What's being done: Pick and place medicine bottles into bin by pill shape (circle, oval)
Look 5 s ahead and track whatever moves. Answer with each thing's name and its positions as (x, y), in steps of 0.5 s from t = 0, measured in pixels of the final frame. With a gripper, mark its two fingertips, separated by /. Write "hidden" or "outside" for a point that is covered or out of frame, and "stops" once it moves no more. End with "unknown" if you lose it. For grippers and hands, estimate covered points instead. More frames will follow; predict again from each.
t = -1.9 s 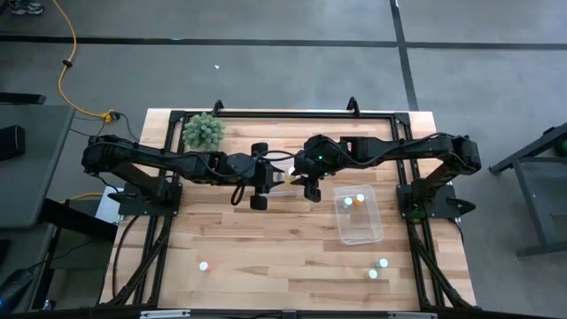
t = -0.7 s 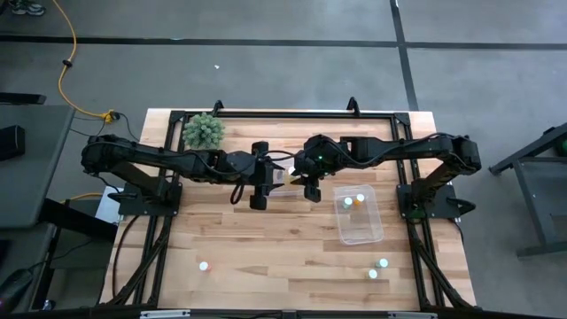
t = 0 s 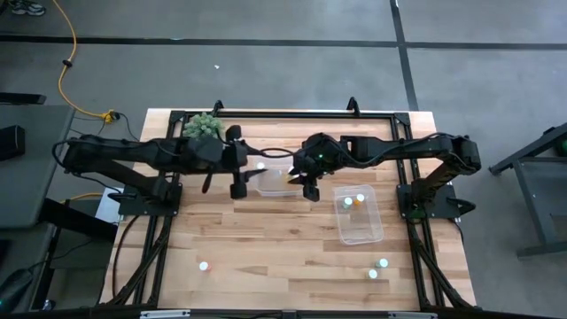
yellow bottle with white cap: (289, 175) (284, 169) (279, 163) (276, 159) stops
robot's left gripper: (265, 154)/(266, 169) (247, 154)/(250, 165) (258, 151)/(261, 161) (268, 151)/(270, 162) (277, 154)/(279, 165) (277, 155)/(278, 164) (278, 156)/(279, 165) (279, 149)/(281, 161) (281, 148)/(283, 160) (281, 149)/(283, 160) (282, 152)/(283, 159)
robot's right gripper: (289, 182)/(289, 177) (283, 180)/(282, 175) (276, 167)/(275, 162) stops

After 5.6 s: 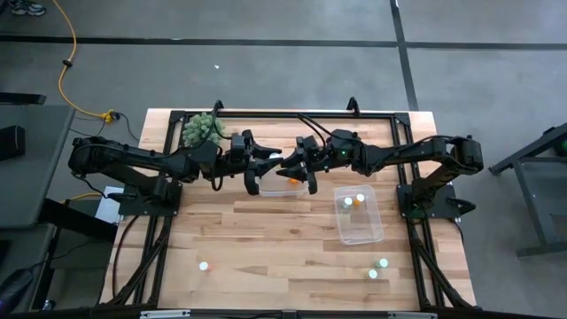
yellow bottle with white cap: (276, 161) (271, 160) (267, 158) (273, 160) (288, 163) (296, 163) (299, 159) hidden hidden hidden (303, 159)
robot's left gripper: (282, 153)/(283, 159) (276, 148)/(277, 154) (274, 146)/(276, 152) (277, 154)/(278, 160) (295, 154)/(295, 160) (300, 152)/(301, 158) (304, 151)/(305, 157) (309, 151)/(310, 157) stops
robot's right gripper: (276, 171)/(275, 166) (277, 165)/(277, 159) (279, 166)/(278, 156) (291, 159)/(293, 152) (297, 158)/(303, 155) (298, 158)/(305, 156) (296, 157)/(303, 155) (297, 157)/(305, 155) (298, 155)/(303, 154) stops

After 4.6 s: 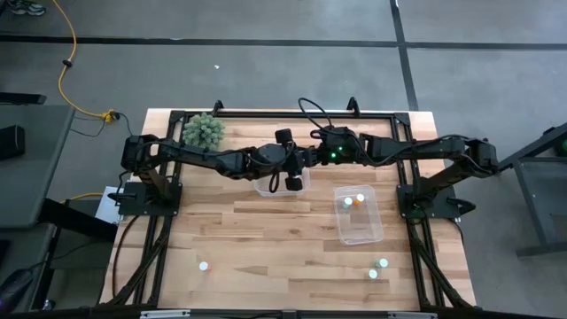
yellow bottle with white cap: hidden (303, 159) (322, 176) (340, 192) (359, 208) hidden hidden hidden hidden hidden hidden
robot's left gripper: (309, 149)/(311, 158) (306, 150)/(309, 162) (290, 137)/(295, 150) (261, 138)/(265, 148) (253, 145)/(255, 155) stops
robot's right gripper: (299, 155)/(303, 154) (301, 151)/(305, 150) (307, 148)/(311, 146) (327, 173)/(327, 169) (361, 211)/(360, 205) (364, 212)/(365, 206) (355, 217)/(356, 211) (352, 214)/(353, 208) stops

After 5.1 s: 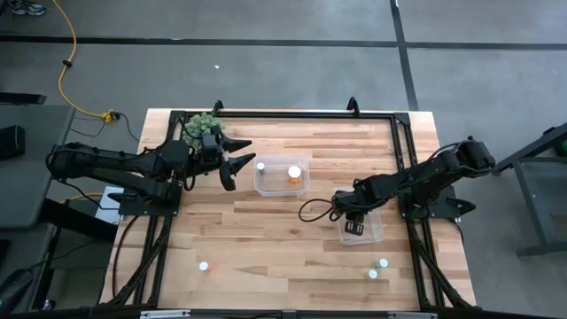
robot's left gripper: (252, 143)/(255, 154) (252, 143)/(255, 154) (252, 143)/(255, 154) (252, 143)/(255, 154) (253, 145)/(256, 155) (256, 165)/(256, 175) (241, 182)/(242, 194) (237, 186)/(236, 199) (241, 186)/(238, 198) (242, 185)/(239, 197) (242, 181)/(240, 193)
robot's right gripper: (350, 215)/(351, 209) (351, 216)/(352, 209) (350, 220)/(354, 206) (341, 214)/(343, 200) (310, 190)/(314, 176) (305, 183)/(308, 167) (303, 183)/(305, 167) (335, 219)/(343, 206) (376, 259)/(389, 249) (381, 261)/(395, 252) (379, 264)/(394, 258)

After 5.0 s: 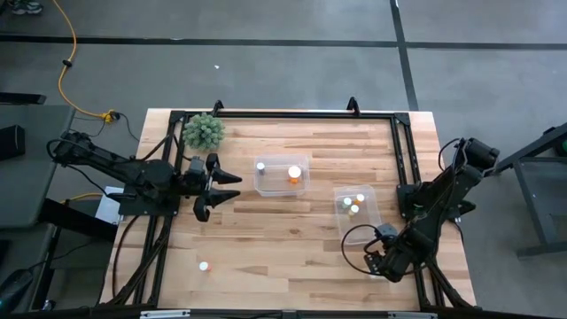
robot's right gripper: (379, 264)/(394, 258) (382, 264)/(394, 259) (380, 266)/(392, 262) (377, 268)/(390, 264) (379, 265)/(389, 262) (382, 268)/(387, 265) (364, 236)/(368, 232) (364, 223)/(369, 219) (362, 219)/(367, 216) stops

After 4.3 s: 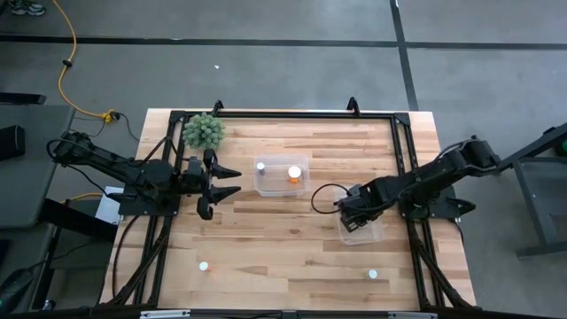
robot's left gripper: (241, 175)/(241, 188) (242, 175)/(241, 188) (242, 176)/(241, 189) (242, 180)/(240, 192) (240, 169)/(239, 179) (240, 164)/(240, 176) (242, 157)/(242, 168) stops
robot's right gripper: (360, 220)/(366, 217) (360, 221)/(365, 217) (357, 222)/(368, 216) (340, 214)/(348, 203) (306, 189)/(307, 174) (294, 188)/(292, 174) (294, 188)/(292, 172) (294, 189)/(292, 174) (302, 204)/(302, 191) (350, 249)/(357, 239) (367, 275)/(381, 269)

